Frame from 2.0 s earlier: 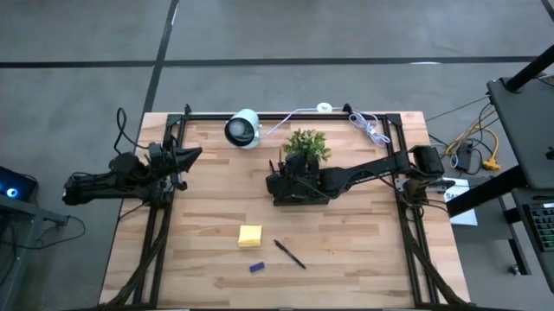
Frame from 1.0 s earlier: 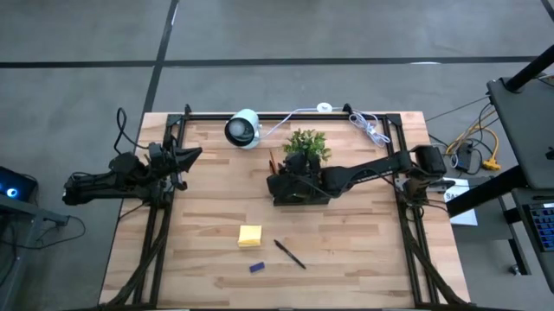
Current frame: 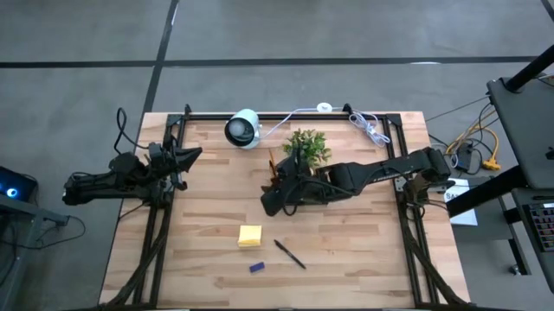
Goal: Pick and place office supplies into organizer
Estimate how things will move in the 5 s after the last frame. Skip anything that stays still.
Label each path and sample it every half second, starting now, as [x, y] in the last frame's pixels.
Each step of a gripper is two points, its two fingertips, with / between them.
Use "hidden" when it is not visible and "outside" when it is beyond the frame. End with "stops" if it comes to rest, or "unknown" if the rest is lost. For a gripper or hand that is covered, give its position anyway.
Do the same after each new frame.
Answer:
black pen: [290, 254] [290, 254] [290, 254] [290, 254] [290, 254] [290, 254] [290, 254] [290, 254] [290, 255] [288, 256] [280, 247]
robot's right gripper: [262, 187]/[270, 180] [267, 219]/[276, 211] [274, 253]/[282, 243] [281, 262]/[290, 253] [283, 258]/[292, 248] [284, 263]/[291, 253] [287, 262]/[293, 254] [292, 262]/[295, 258] [294, 262]/[295, 262] [291, 262]/[292, 262] [286, 253]/[286, 253]

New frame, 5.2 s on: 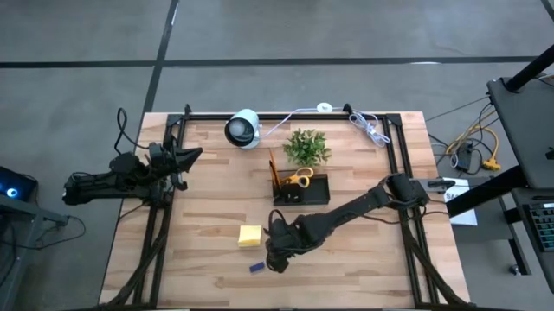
black pen: [277, 244] [275, 219] [274, 194] [271, 175] [268, 160] [270, 149] [278, 145] [287, 147] [289, 149] [288, 160] [281, 164]
robot's right gripper: [283, 247]/[283, 246] [277, 229]/[277, 229] [277, 200]/[277, 200] [272, 180]/[272, 180] [269, 166]/[269, 166] [263, 151]/[263, 151] [280, 149]/[280, 149] [285, 153]/[286, 153] [290, 148]/[290, 147] [288, 163]/[288, 163] [280, 167]/[280, 167]

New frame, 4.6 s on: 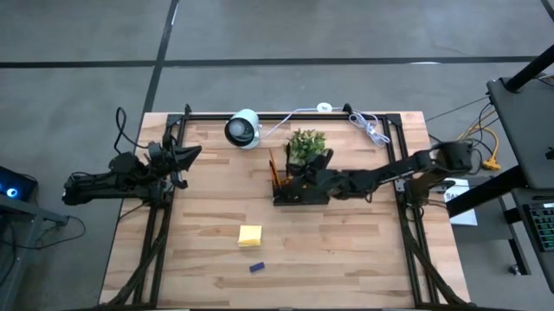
black pen: [288, 162] [279, 164] [280, 163] [282, 162] [284, 161] [281, 163] [280, 164] [281, 166] [282, 167] [282, 169] [281, 173]

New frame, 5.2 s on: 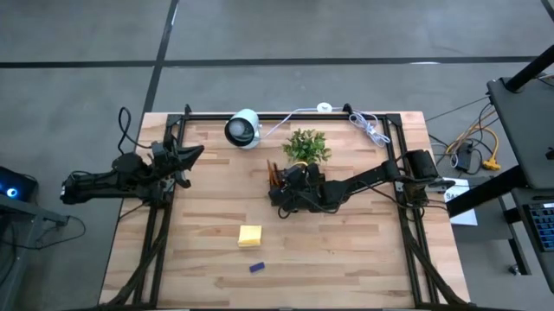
robot's left gripper: [205, 148]/[205, 148] [205, 148]/[205, 148] [204, 148]/[204, 148] [204, 148]/[204, 148] [203, 150]/[203, 150] [207, 148]/[207, 153] [237, 165]/[235, 172] [251, 202]/[249, 210] [255, 233]/[254, 242] [253, 246]/[251, 254] [251, 240]/[251, 248]
robot's right gripper: [280, 172]/[283, 170] [279, 172]/[282, 170] [273, 173]/[277, 170] [288, 189]/[289, 184] [318, 181]/[318, 179] [328, 179]/[329, 177] [331, 177]/[332, 175] [331, 178]/[332, 176] stops

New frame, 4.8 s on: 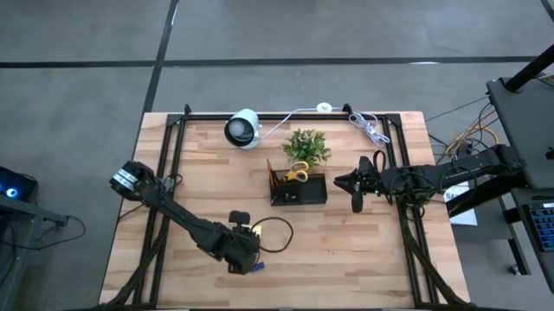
yellow sticky note pad: [250, 236] [250, 235] [250, 233] [250, 231] [249, 231] [249, 229] [249, 226] [251, 223] [252, 225] [251, 229] [251, 232]
robot's left gripper: [253, 240]/[252, 249] [250, 237]/[249, 245] [252, 237]/[251, 245] [253, 235]/[252, 243] [252, 233]/[252, 240] [251, 234]/[251, 236] [251, 234]/[251, 234] [254, 226]/[254, 226] [258, 225]/[258, 225] [261, 233]/[261, 241] [256, 227]/[257, 242]

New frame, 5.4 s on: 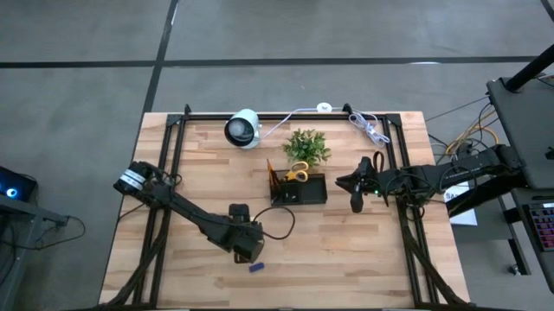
robot's left gripper: [252, 226]/[254, 241] [251, 230]/[252, 242] [251, 238]/[252, 238] [253, 234]/[253, 234] [261, 229]/[261, 229] [270, 211]/[270, 211] [284, 201]/[284, 201] [288, 200]/[288, 200] [291, 202]/[291, 202] stops
robot's right gripper: [335, 182]/[335, 180] [335, 182]/[335, 180] [335, 182]/[335, 180] [335, 182]/[336, 180] [332, 188]/[333, 184] [325, 202]/[324, 190] [307, 213]/[306, 201] [298, 212]/[297, 200] [296, 206]/[296, 195] [297, 203]/[297, 200] [297, 201]/[297, 201]

